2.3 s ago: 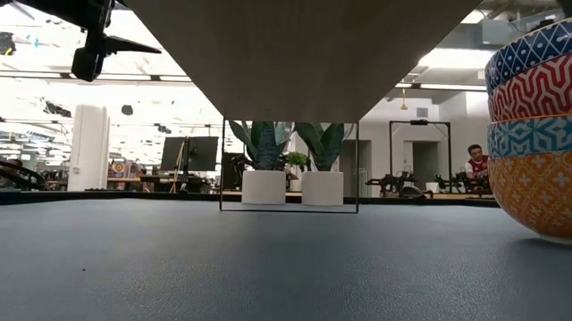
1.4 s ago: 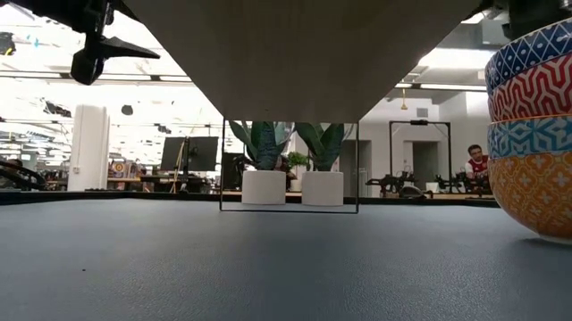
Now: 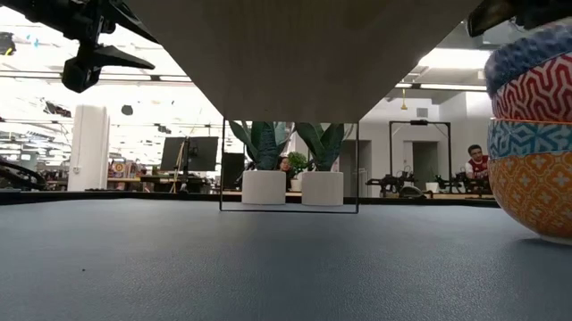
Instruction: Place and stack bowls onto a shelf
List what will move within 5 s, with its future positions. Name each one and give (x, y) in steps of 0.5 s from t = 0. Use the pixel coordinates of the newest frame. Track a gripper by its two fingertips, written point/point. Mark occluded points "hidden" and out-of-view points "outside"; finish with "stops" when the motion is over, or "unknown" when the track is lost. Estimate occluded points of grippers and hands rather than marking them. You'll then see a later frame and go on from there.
robot's right gripper: (544, 91)/(543, 93) (510, 9)/(511, 11) outside outside outside outside outside outside outside outside outside

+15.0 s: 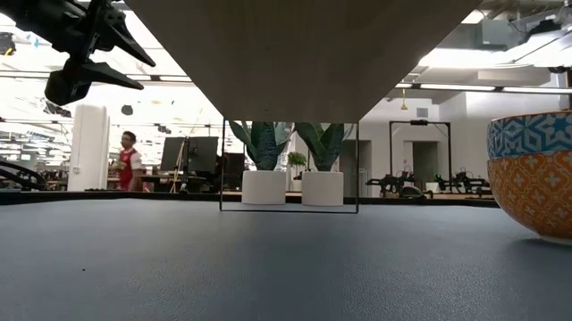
light blue patterned bowl: (559, 156) (559, 156) (559, 156) (559, 156) (559, 156) (559, 156) (559, 156) (559, 156) (551, 100) (545, 59) hidden
robot's right gripper: outside outside outside outside outside (417, 2)/(418, 6) (526, 92)/(529, 102) (537, 142)/(530, 151) (536, 136)/(535, 138) (547, 34)/(548, 38) outside

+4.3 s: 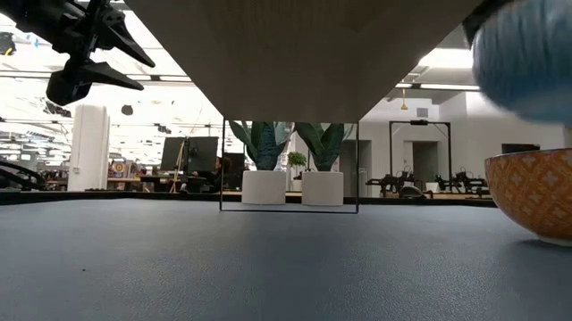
robot's right gripper: (544, 98)/(544, 101) outside outside outside outside outside outside outside outside outside outside

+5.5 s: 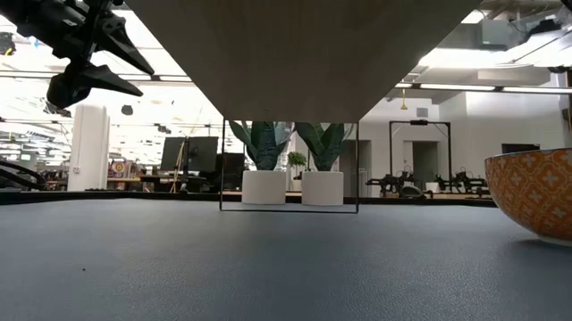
robot's left gripper: (144, 92)/(153, 74) (144, 92)/(153, 74) (144, 92)/(153, 74) (143, 92)/(153, 74) (152, 78)/(160, 58) outside outside outside outside outside outside

